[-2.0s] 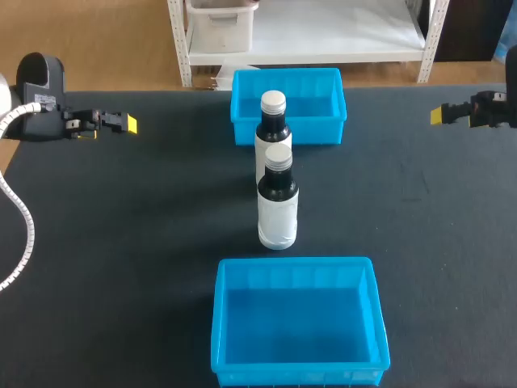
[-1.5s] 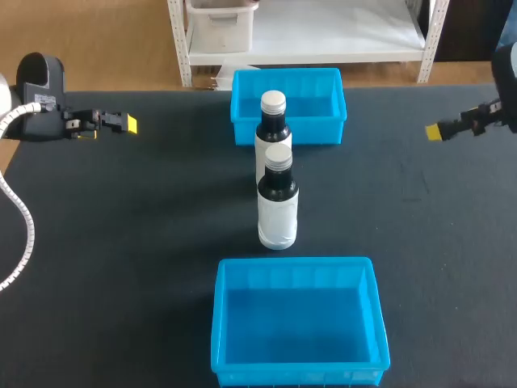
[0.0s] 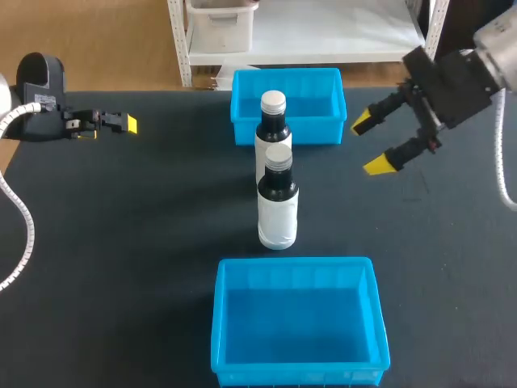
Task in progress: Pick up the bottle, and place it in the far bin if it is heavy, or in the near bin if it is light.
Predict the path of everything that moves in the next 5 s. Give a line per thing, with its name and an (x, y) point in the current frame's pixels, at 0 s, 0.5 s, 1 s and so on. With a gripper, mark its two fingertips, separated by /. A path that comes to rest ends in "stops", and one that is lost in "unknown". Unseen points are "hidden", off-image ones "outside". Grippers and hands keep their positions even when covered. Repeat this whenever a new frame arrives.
dark bottle with white label and cap: (278, 200) (278, 200) (278, 200) (278, 200) (278, 201) (279, 202) (290, 194) (303, 183) (317, 173) (351, 162) (392, 131)
robot's right gripper: (368, 168)/(356, 132) (329, 186)/(319, 149) (301, 188)/(294, 153) (280, 195)/(276, 161) (272, 193)/(268, 165) (270, 188)/(267, 171) (272, 184)/(270, 168) (289, 168)/(287, 150) (308, 157)/(306, 138) (343, 144)/(343, 126) (384, 113)/(384, 95)

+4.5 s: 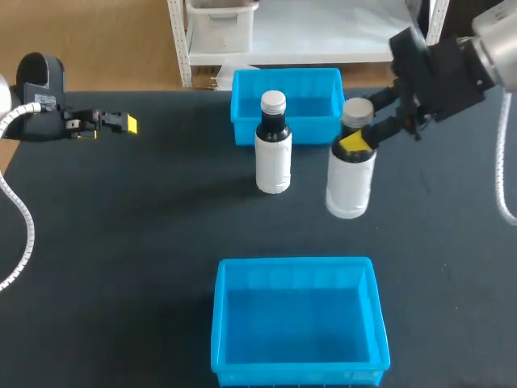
dark bottle with white label and cap: (351, 162) (392, 131) (390, 93) (372, 62) (336, 54) (306, 62) (276, 69) (259, 77) stops
robot's right gripper: (343, 144)/(343, 126) (384, 113)/(384, 95) (391, 70)/(391, 53) (369, 42)/(369, 27) (321, 25)/(322, 11) (270, 36)/(271, 22) (250, 52)/(253, 39) (250, 60)/(255, 47) (248, 65)/(254, 52) (246, 70)/(257, 50) (268, 65)/(281, 40)

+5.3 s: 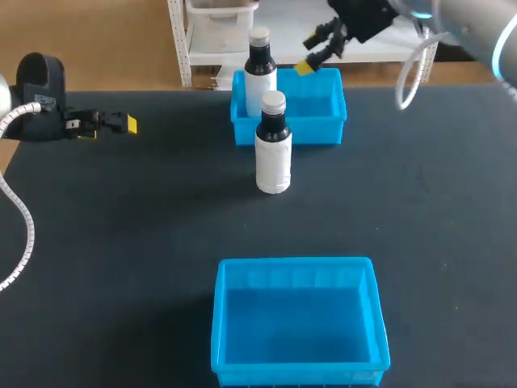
dark bottle with white label and cap: (273, 145) (273, 145) (273, 145) (273, 145) (273, 145) (273, 145) (273, 145) (274, 146) (278, 143) (301, 129) (328, 116)
robot's right gripper: (298, 71)/(306, 48) (343, 86)/(337, 65) (333, 102)/(325, 81) (310, 120)/(305, 97) (289, 130)/(288, 104) (273, 139)/(274, 111) (267, 140)/(268, 113) (265, 132)/(265, 116) (266, 127)/(266, 114) (288, 108)/(289, 95) (319, 97)/(320, 83)

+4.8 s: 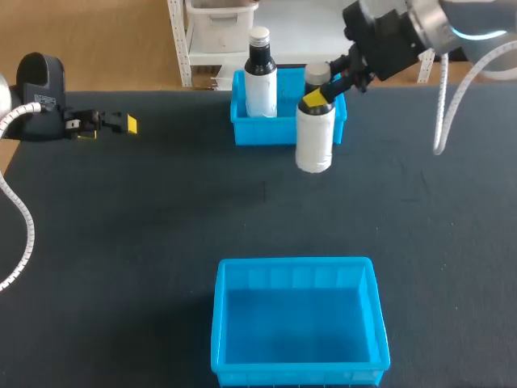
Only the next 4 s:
dark bottle with white label and cap: (315, 120) (347, 109) (383, 99) (380, 122) (333, 180) (295, 237) (276, 272) (271, 284) (268, 292)
robot's right gripper: (307, 101)/(308, 88) (339, 89)/(340, 75) (375, 79)/(375, 64) (373, 100)/(372, 83) (320, 163)/(316, 141) (278, 233)/(272, 207) (261, 262)/(253, 237) (260, 277)/(250, 254) (259, 285)/(248, 262)

